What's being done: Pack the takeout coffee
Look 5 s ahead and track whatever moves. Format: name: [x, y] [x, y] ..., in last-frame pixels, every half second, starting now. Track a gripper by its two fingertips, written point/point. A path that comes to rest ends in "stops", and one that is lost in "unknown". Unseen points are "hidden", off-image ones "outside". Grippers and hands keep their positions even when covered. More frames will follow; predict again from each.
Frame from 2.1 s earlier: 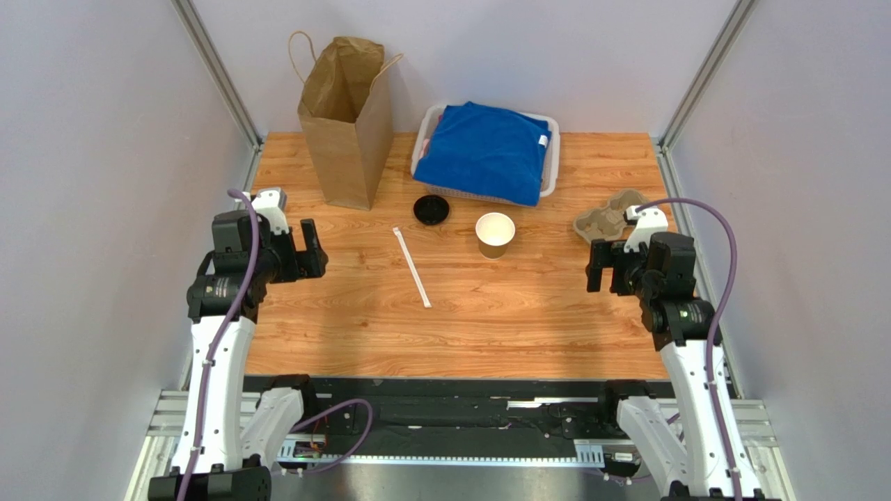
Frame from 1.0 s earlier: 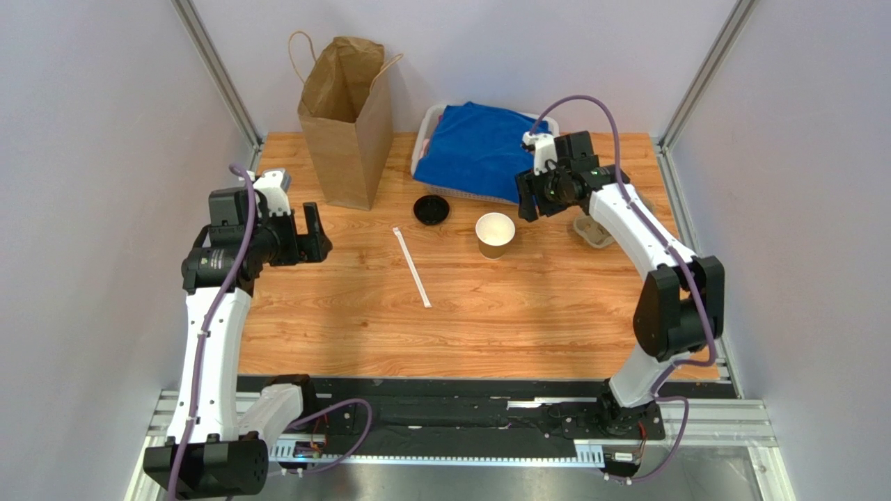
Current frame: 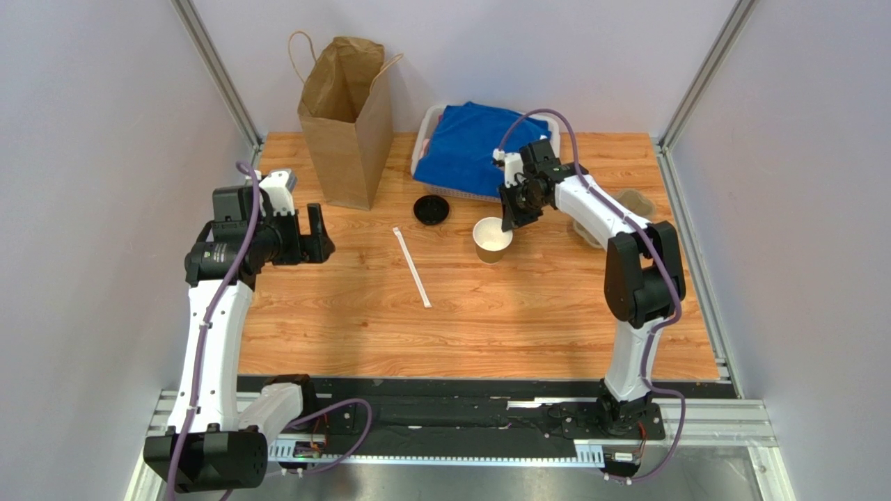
brown paper cup: [491, 239] [485, 290] [468, 302] stops
black cup lid: [432, 210] [432, 210] [432, 210] [432, 210] [432, 210] [432, 210] [432, 210] [443, 221] [465, 241] [473, 267] [474, 271]
robot's left gripper: [295, 248]/[333, 247] [306, 252]/[342, 254] [315, 257]/[349, 262] [382, 212]/[408, 233] [428, 203]/[435, 231] [431, 217]/[428, 239] [426, 229]/[425, 233] [437, 218]/[437, 218] [453, 267]/[453, 267] [459, 290]/[459, 290] [461, 289]/[455, 297]
robot's right gripper: [505, 229]/[505, 229] [495, 278]/[495, 278] [479, 285]/[487, 279] [494, 244]/[523, 231] [542, 229]/[575, 226] [550, 234]/[583, 233] [549, 236]/[582, 235] [549, 225]/[580, 211] [513, 269]/[523, 212] [484, 301]/[472, 253] [474, 279]/[472, 271]

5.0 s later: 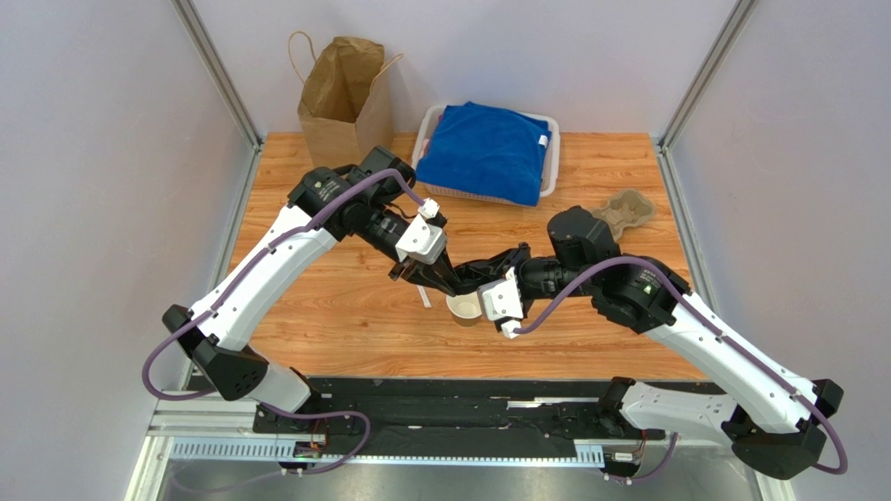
black cup lid: [473, 273] [481, 234] [478, 212] [474, 218] [476, 222] [477, 227] [471, 261] [465, 292] stops
robot's left gripper: [460, 289]/[456, 296] [403, 198]/[410, 226] [435, 188]/[445, 213] [450, 196]/[457, 212] [461, 207]/[462, 211] [465, 209]/[465, 209] [459, 242]/[459, 242] [457, 278]/[457, 278] stops
robot's right gripper: [474, 279]/[472, 271] [480, 255]/[482, 246] [473, 217]/[477, 215] [466, 228]/[469, 226] [468, 234]/[470, 232] [466, 235]/[475, 228] [500, 236]/[525, 230] [505, 272]/[531, 273] stops

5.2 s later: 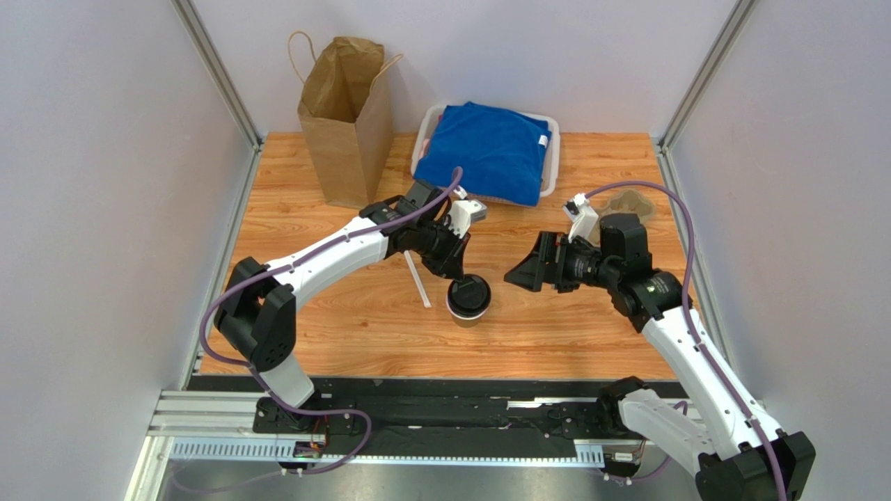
robot's left gripper: [463, 279]/[463, 279] [463, 278]/[463, 278] [462, 280]/[462, 280] [460, 284]/[461, 285] [447, 257]/[467, 280] [434, 247]/[453, 275] [469, 300]/[470, 300] [474, 303]/[474, 303] [468, 310]/[468, 310] stops
robot's right gripper: [505, 276]/[532, 276] [505, 275]/[531, 274] [505, 275]/[531, 274] [505, 275]/[531, 273] [505, 267]/[531, 262] [485, 246]/[502, 238] [471, 288]/[475, 291] [467, 296]/[467, 296] stops

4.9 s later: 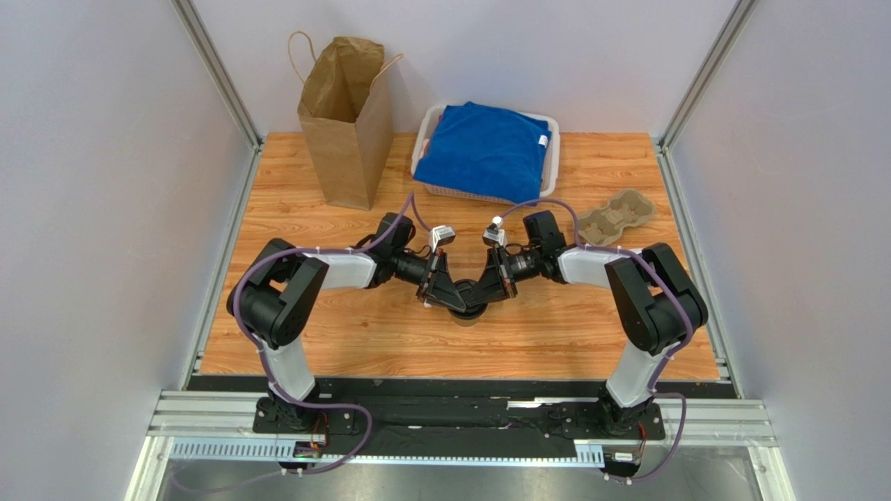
brown paper cup: [468, 302] [467, 300] [466, 297] [464, 296] [462, 292] [457, 285] stops
black cup lid: [468, 299] [467, 296] [466, 293] [464, 292] [462, 287] [457, 280] stops
robot's left gripper: [463, 309]/[463, 309] [466, 304]/[466, 304] [459, 278]/[459, 278] [436, 269]/[436, 269] [433, 272]/[433, 272] [434, 273]/[434, 273] [439, 267]/[439, 267] [446, 272]/[446, 272] [450, 273]/[450, 273] [452, 274]/[452, 274] [459, 269]/[459, 269]
robot's right gripper: [467, 301]/[467, 301] [464, 295]/[464, 295] [468, 284]/[468, 284] [467, 314]/[467, 314] [481, 310]/[481, 310] [479, 280]/[479, 280] [484, 257]/[484, 257] [456, 267]/[456, 267] [456, 274]/[456, 274] [456, 273]/[456, 273] [459, 264]/[460, 265]

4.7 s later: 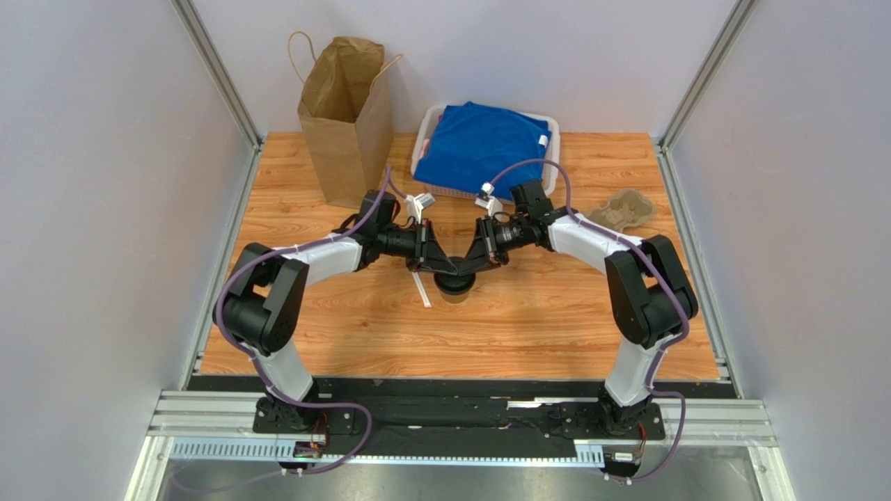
brown paper cup: [454, 280] [454, 280] [454, 280] [454, 280] [454, 280] [454, 280] [453, 281] [452, 280] [451, 277] [455, 256] [457, 236]
black cup lid: [454, 276] [454, 276] [454, 276] [454, 276] [454, 276] [454, 276] [453, 277] [452, 276] [451, 273] [455, 251] [457, 230]
robot's left gripper: [457, 272]/[457, 272] [459, 269]/[459, 269] [459, 272]/[459, 272] [460, 272]/[460, 272] [460, 272]/[460, 272] [465, 248]/[466, 248] [409, 211]/[426, 215] [366, 270]/[384, 270] [411, 306]/[412, 306] [434, 272]/[434, 272] [437, 262]/[437, 262]
robot's right gripper: [457, 271]/[457, 271] [465, 267]/[467, 268] [475, 272]/[478, 273] [473, 274]/[476, 275] [472, 273]/[474, 274] [473, 268]/[482, 270] [469, 275]/[488, 265] [454, 311]/[478, 299] [443, 308]/[469, 301] [444, 289]/[468, 284] [447, 261]/[470, 258]

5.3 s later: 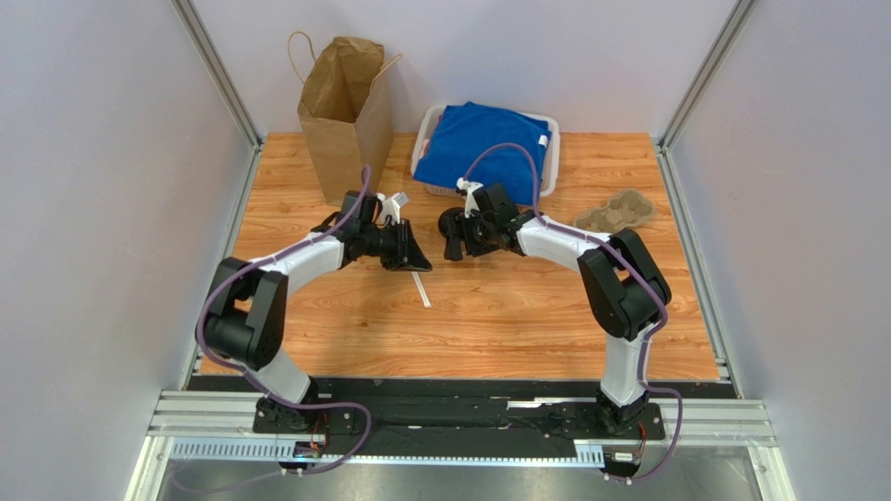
cardboard cup carrier: [614, 218] [614, 218] [614, 218] [614, 219] [612, 219] [598, 202] [581, 214] [577, 239] [577, 269] [572, 298] [569, 303]
brown paper bag: [348, 124] [348, 124] [348, 124] [348, 124] [348, 124] [348, 124] [348, 124] [344, 125] [319, 158] [304, 214] [327, 253]
robot's left gripper: [429, 268]/[431, 268] [408, 266]/[420, 269] [401, 238]/[418, 248] [387, 229]/[404, 233] [383, 220]/[400, 224] [361, 200]/[383, 208] [319, 94]/[347, 123] [341, 124]/[350, 150] [330, 170]/[330, 170] [328, 222]/[328, 222] [356, 236]/[356, 236]
robot's right gripper: [446, 255]/[469, 249] [487, 245]/[511, 236] [610, 217]/[635, 232] [632, 201]/[649, 218] [634, 218]/[639, 222] [626, 193]/[626, 193] [590, 194]/[590, 194] [594, 222]/[594, 222] [593, 248]/[593, 248] [590, 288]/[590, 288] [595, 281]/[595, 281]

